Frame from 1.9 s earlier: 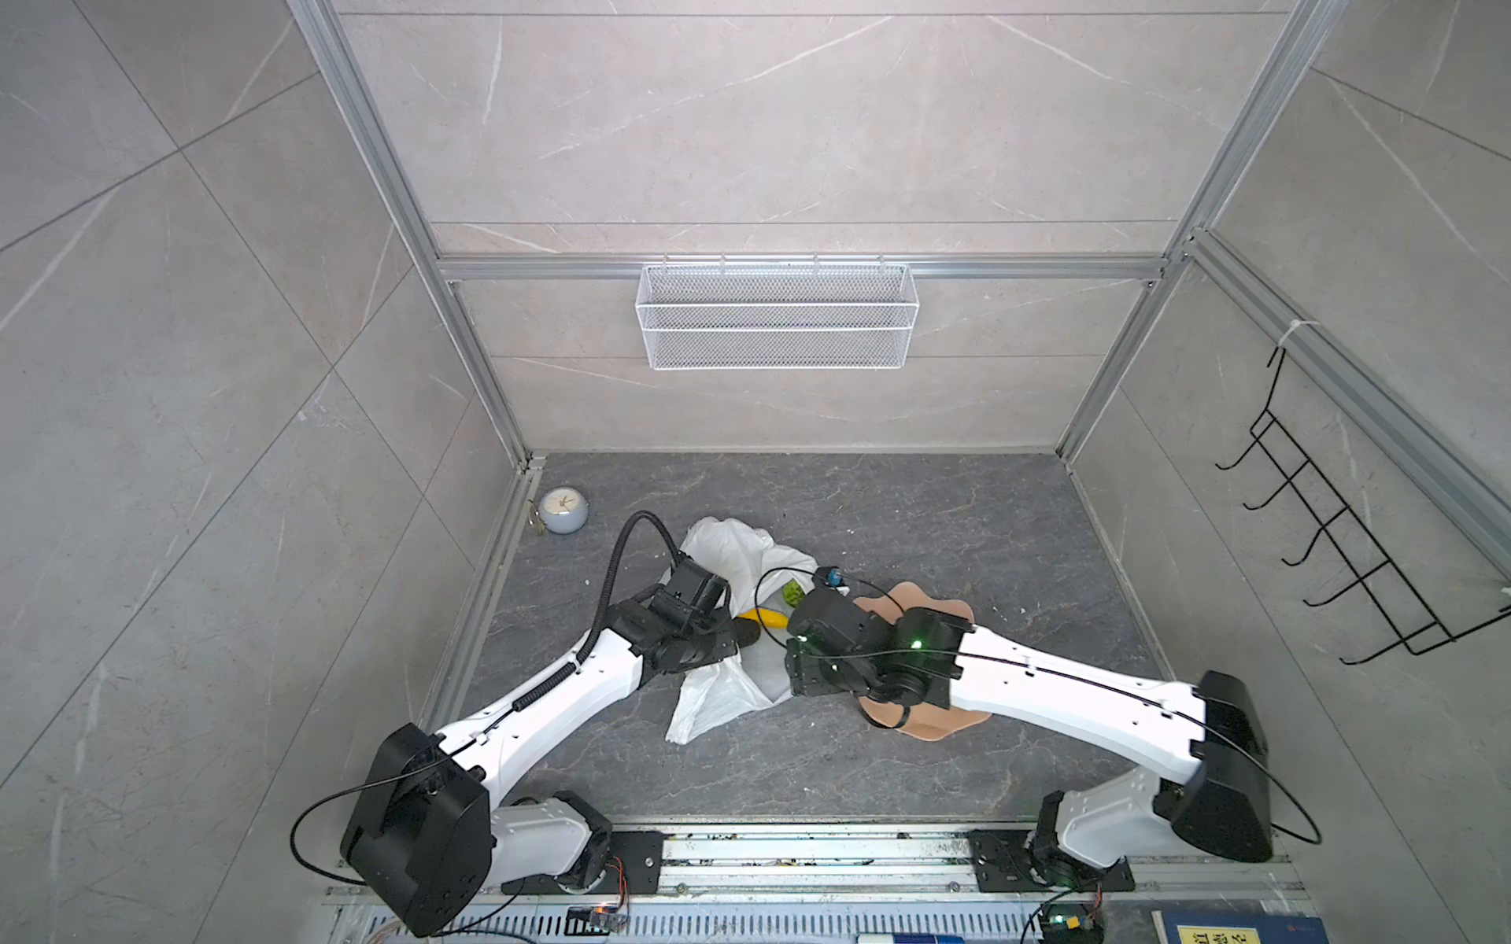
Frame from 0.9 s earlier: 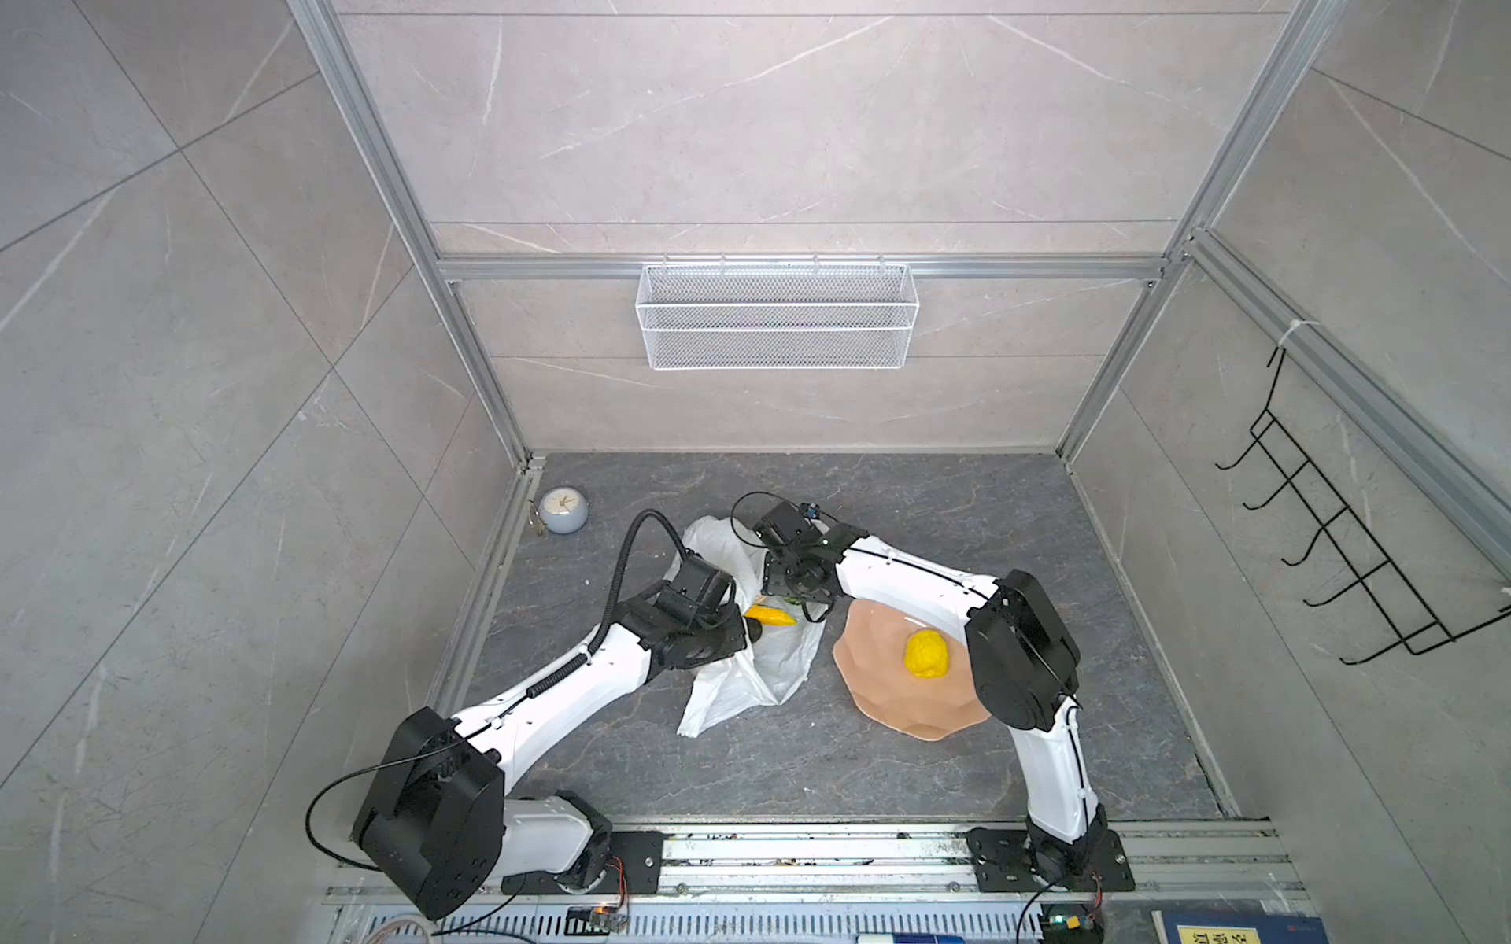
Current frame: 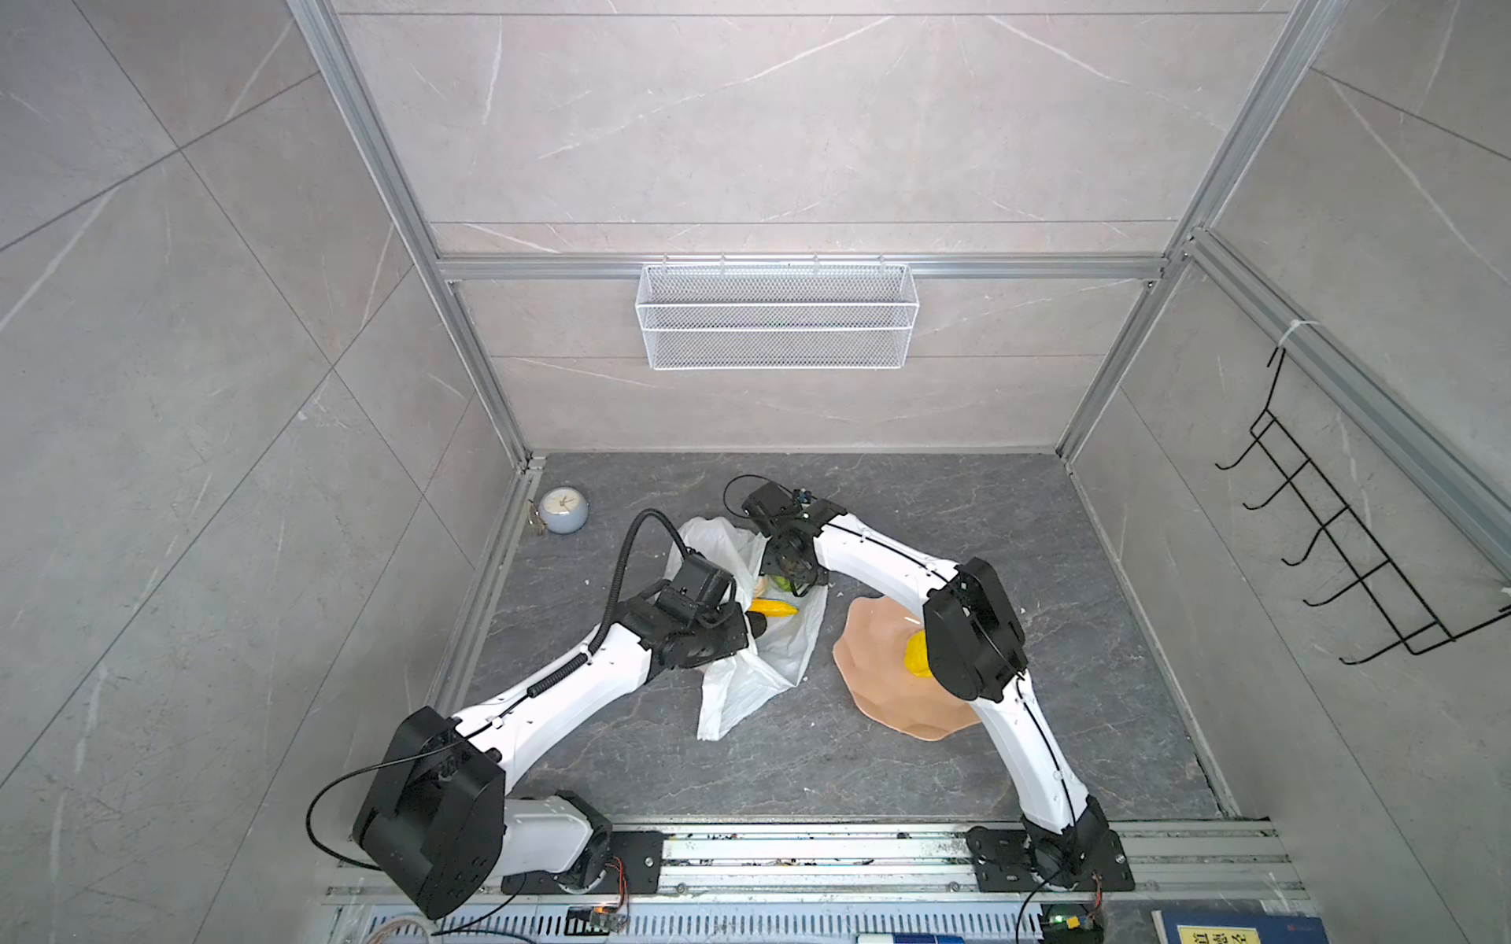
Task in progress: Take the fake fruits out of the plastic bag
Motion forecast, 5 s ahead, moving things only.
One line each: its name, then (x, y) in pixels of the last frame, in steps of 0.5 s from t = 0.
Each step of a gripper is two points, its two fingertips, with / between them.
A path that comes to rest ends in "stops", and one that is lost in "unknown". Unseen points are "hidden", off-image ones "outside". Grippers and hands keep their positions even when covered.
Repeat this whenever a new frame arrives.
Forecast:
green round fruit: (784, 583) (784, 585) (798, 611) (864, 644) (918, 684) (916, 687) (899, 661) (897, 653) (904, 663) stops
yellow lemon: (925, 654) (925, 654) (925, 654) hidden (925, 651) (925, 649) (930, 628) stops
right gripper: (770, 585)/(800, 583) (770, 588)/(800, 585) (791, 623)/(798, 595) (866, 658)/(857, 625) (923, 696)/(914, 666) (921, 694)/(911, 666) (909, 673)/(897, 642) (907, 666)/(895, 636) (912, 675)/(898, 644) stops

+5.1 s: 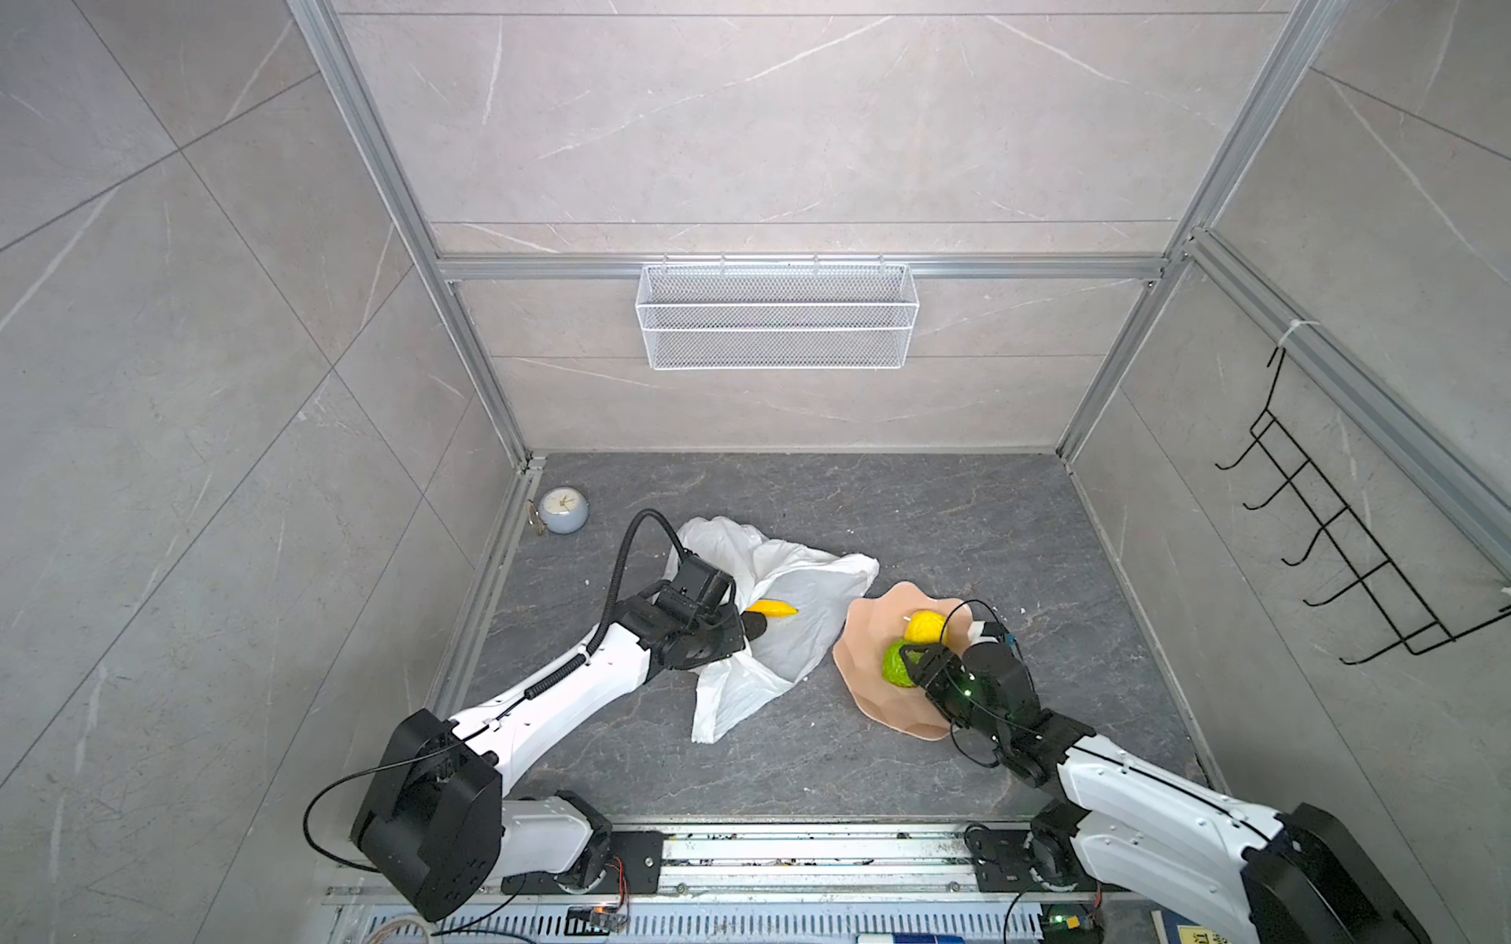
white plastic bag: (763, 621) (763, 621) (759, 622) (755, 624) (750, 627) (741, 632) stops
left gripper: (741, 637)/(746, 630) (741, 637)/(746, 630) (734, 642)/(739, 635) (727, 646)/(732, 639) (716, 654)/(721, 647) (700, 666)/(705, 658) stops
right gripper: (916, 677)/(904, 647) (902, 656)/(890, 625) (896, 659)/(883, 625) (889, 662)/(876, 625) (848, 662)/(832, 627) (755, 659)/(735, 630) (739, 657)/(715, 632) stops

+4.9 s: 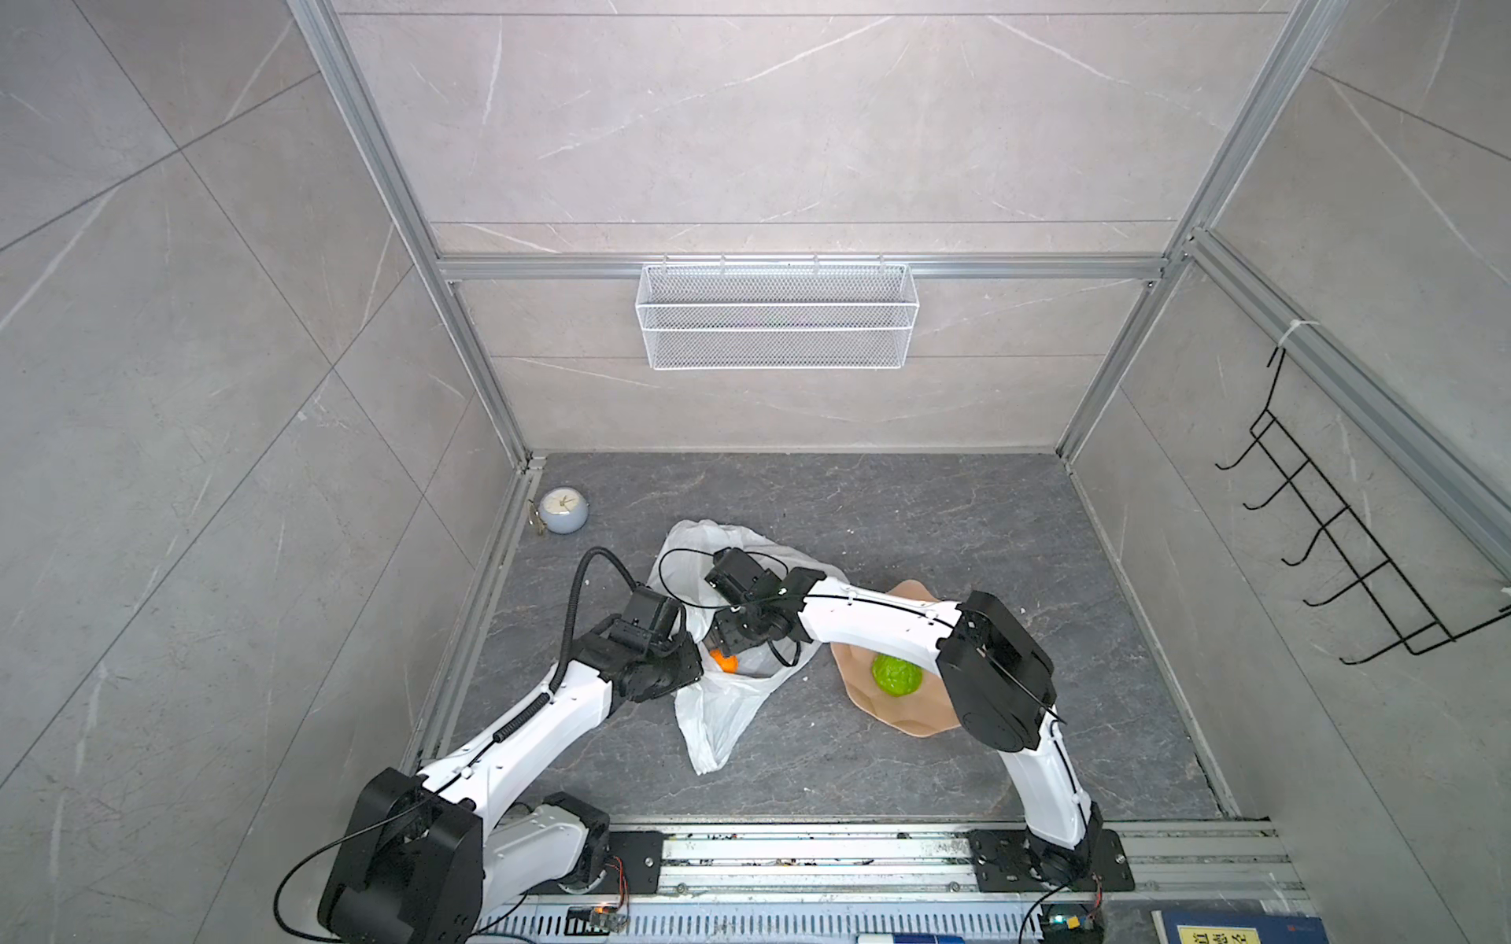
dark avocado: hidden hidden hidden hidden (763, 649) (760, 651) (769, 650) (795, 650) (887, 653) (949, 671) (937, 677)
right gripper: (734, 654)/(708, 640) (751, 658)/(730, 635) (744, 663)/(720, 637) (748, 665)/(727, 637) (764, 668)/(745, 637) (763, 670)/(742, 642) (771, 669)/(753, 639) (797, 669)/(782, 637) (888, 672)/(880, 635) (951, 689)/(938, 653) (944, 691)/(928, 657)

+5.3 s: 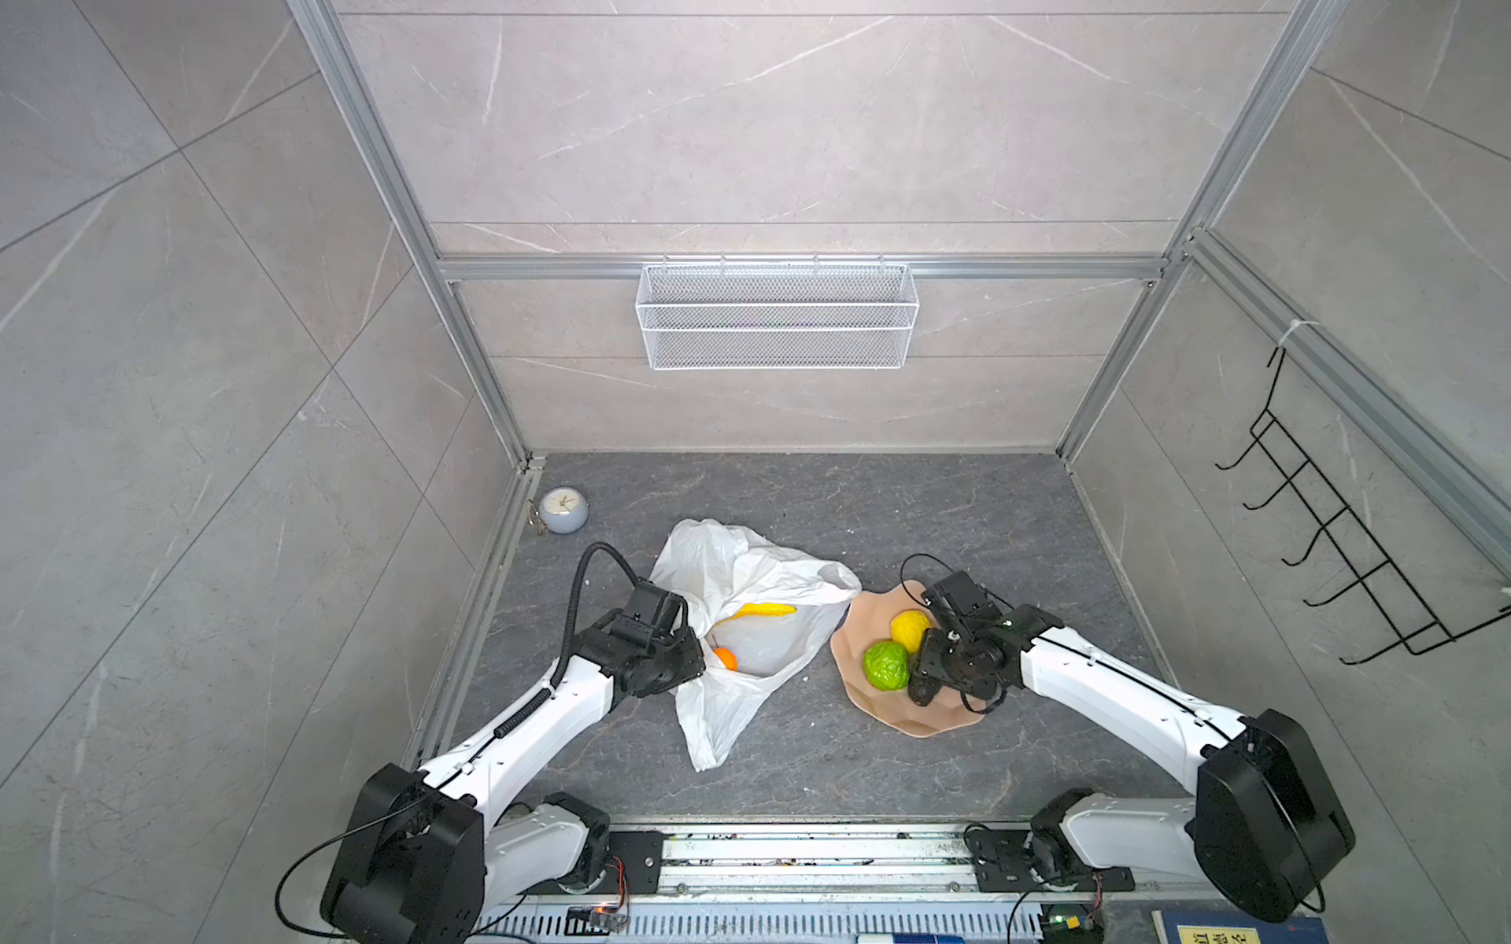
right gripper: (937, 691)/(921, 656) (833, 680)/(828, 643) (745, 671)/(727, 635) (712, 626)/(694, 604) (705, 617)/(687, 596) (700, 614)/(684, 592) (695, 617)/(679, 595) (692, 621)/(675, 597) (697, 615)/(679, 594) (714, 613)/(691, 599) (731, 617)/(702, 604)

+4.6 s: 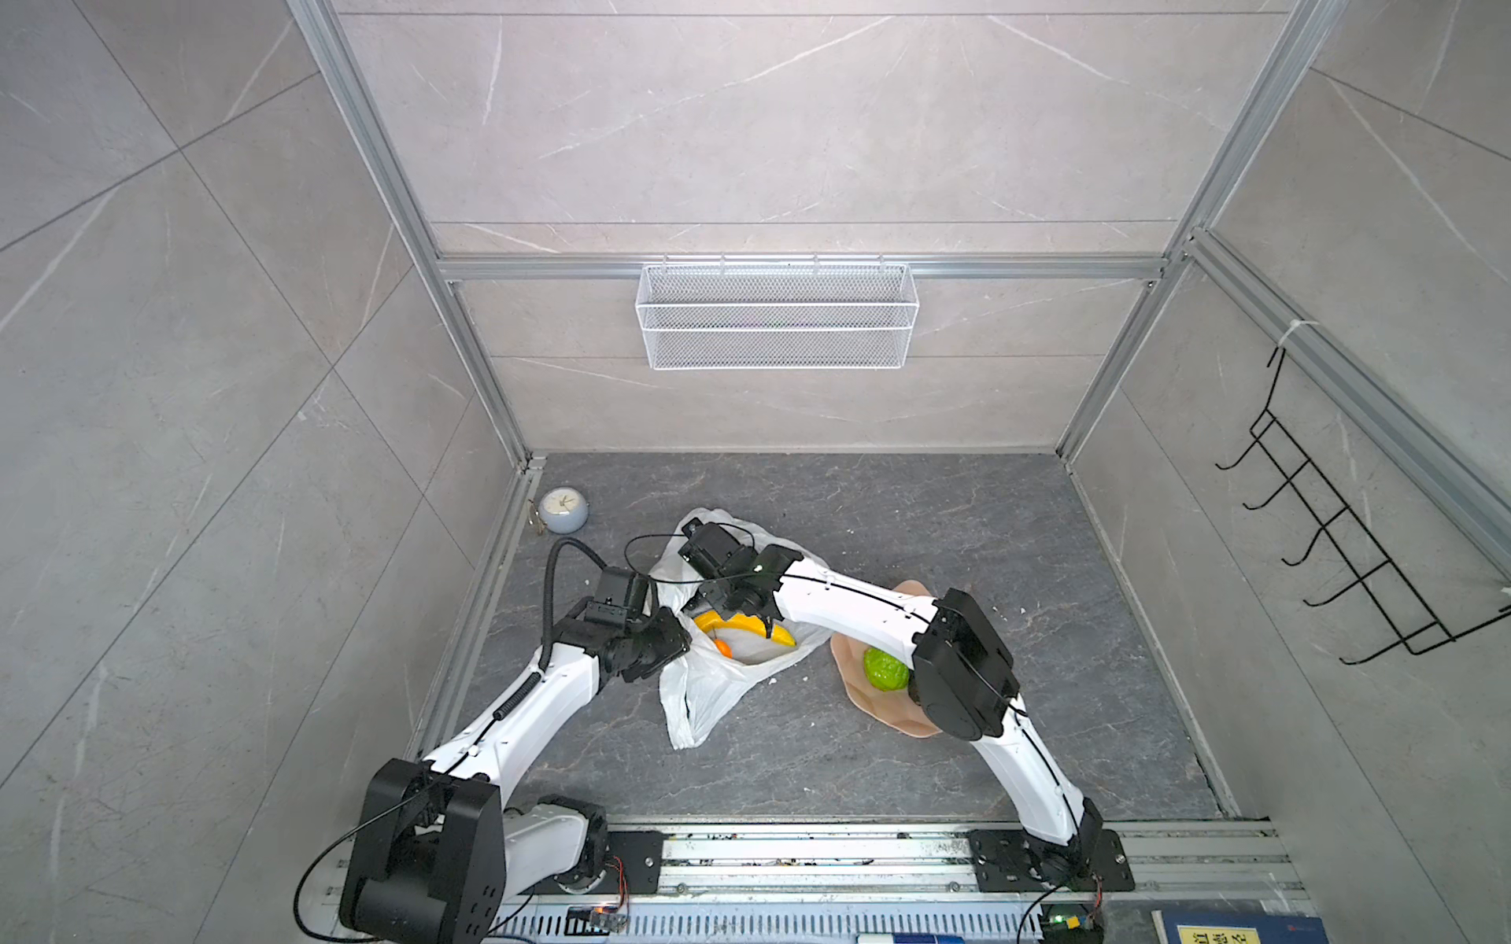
beige round fruit: hidden hidden hidden hidden (770, 616) (771, 616) hidden hidden (793, 634) (802, 643) (791, 654)
left gripper: (685, 644)/(689, 637) (685, 644)/(689, 637) (685, 644)/(689, 637) (685, 644)/(689, 637) (685, 644)/(689, 637) (685, 644)/(689, 637) (686, 644)/(691, 637) (688, 643)/(693, 636) (691, 640)/(696, 633) (696, 626)/(701, 619) (695, 606)/(699, 598)
right gripper: (718, 614)/(694, 602) (734, 618)/(704, 604) (734, 618)/(704, 604) (741, 622)/(712, 604) (749, 621)/(721, 604) (751, 622)/(722, 604) (755, 630)/(728, 608) (765, 635)/(741, 610) (779, 638)/(760, 611) (788, 652)/(772, 623) (781, 667)/(765, 637)

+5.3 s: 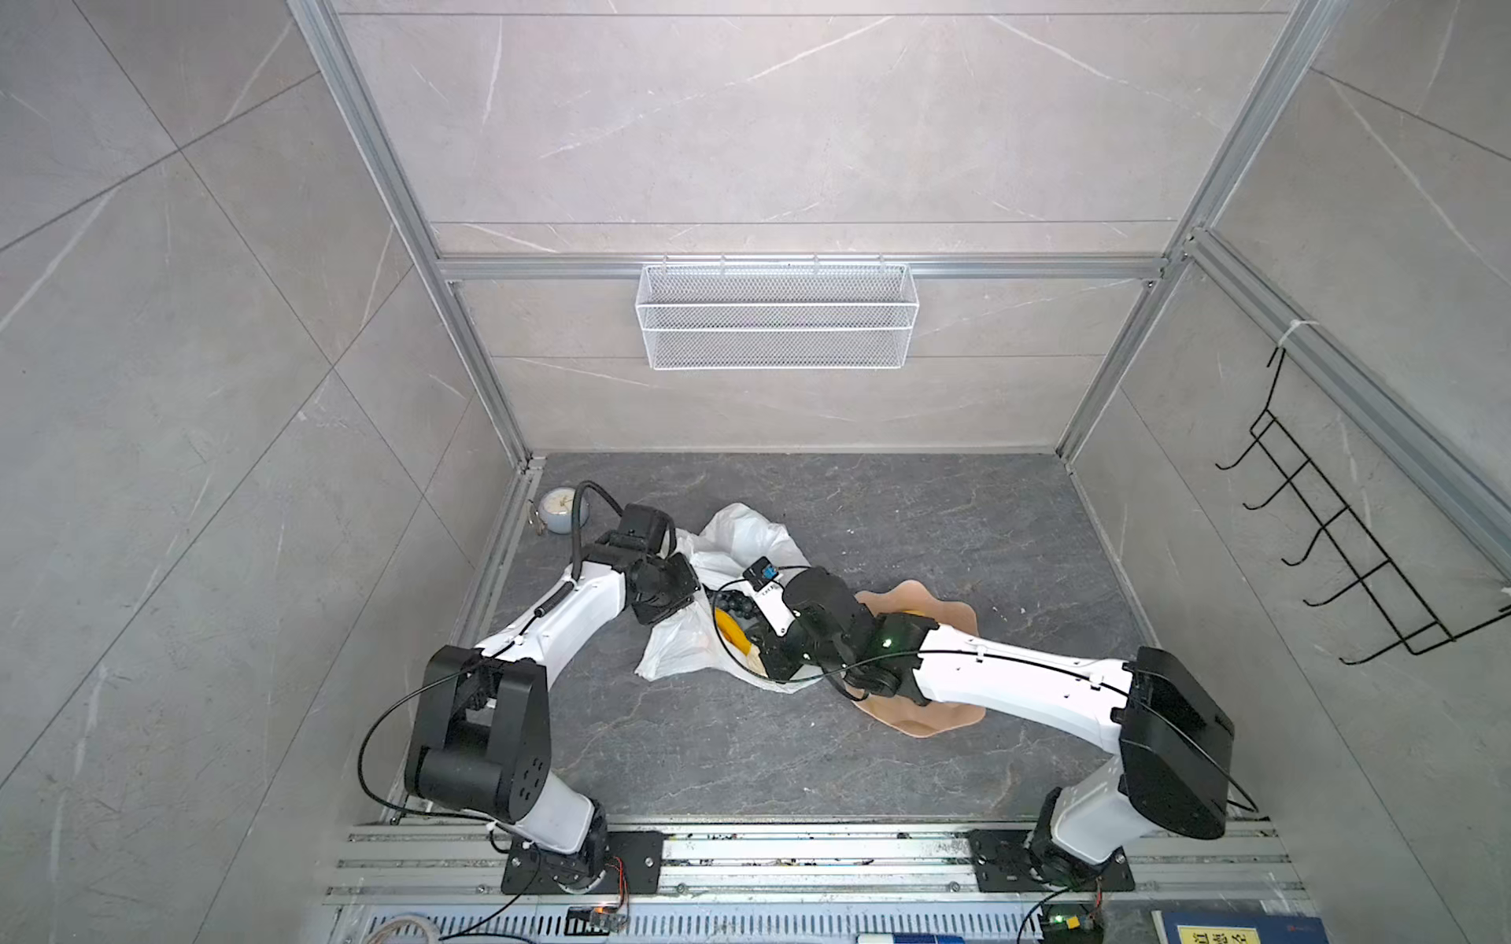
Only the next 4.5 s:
white plastic bag: (732, 599) (732, 588) (726, 584) (710, 584) (699, 587) (696, 596) stops
beige round fruit: (777, 661) (744, 654) (740, 666) (756, 664) (790, 638) (872, 635) (955, 645) hidden hidden hidden
yellow banana: (737, 632) (732, 621) hidden (722, 614) (716, 617) (705, 620) stops
left gripper: (692, 590)/(696, 583) (687, 569)/(692, 562) (681, 562)/(685, 555) (652, 575)/(657, 568) (633, 586)/(638, 579) (623, 605)/(628, 598) (623, 616)/(628, 609) stops
right gripper: (777, 677)/(763, 647) (755, 673)/(737, 640) (755, 680)/(733, 643) (772, 677)/(748, 640) (805, 652)/(787, 615) (884, 654)/(873, 614) (952, 664)/(947, 625) stops

